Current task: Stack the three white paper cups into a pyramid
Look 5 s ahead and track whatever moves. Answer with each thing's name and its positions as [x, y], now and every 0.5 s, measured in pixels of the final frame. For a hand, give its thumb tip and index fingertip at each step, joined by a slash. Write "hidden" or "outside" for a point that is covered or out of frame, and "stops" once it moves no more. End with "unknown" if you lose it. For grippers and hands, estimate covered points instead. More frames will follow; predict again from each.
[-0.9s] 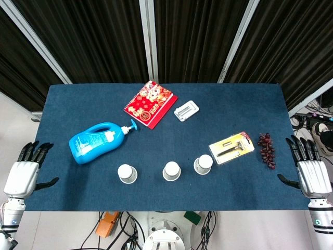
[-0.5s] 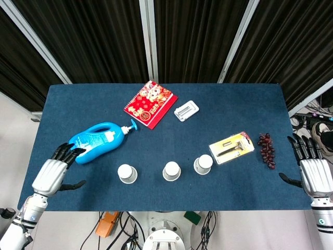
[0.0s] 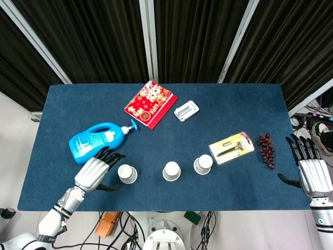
white paper cup: [127, 173] [127, 173] [130, 173] [148, 171] [152, 170] stops
white paper cup: [203, 165] [203, 165] [203, 165] [203, 165] [203, 165] [203, 165] [203, 165] [204, 163] [185, 160] [165, 166] [160, 167]
left robot hand: [119, 186]/[125, 156] [130, 183]/[132, 160] [132, 178]/[130, 160] [150, 177]/[149, 157] [156, 177]/[156, 157] [154, 179]/[158, 148] [125, 171]/[120, 138] [112, 170]/[105, 136] [100, 172]/[92, 139] [96, 173]/[87, 140] [94, 173]/[85, 140]
right robot hand: [278, 174]/[286, 137] [276, 174]/[284, 137] [275, 176]/[283, 139] [277, 176]/[285, 139] [274, 177]/[279, 140] [250, 174]/[247, 138] [217, 173]/[207, 148] [208, 169]/[200, 152] [190, 167]/[181, 150] [171, 171]/[157, 154] [165, 172]/[149, 154]

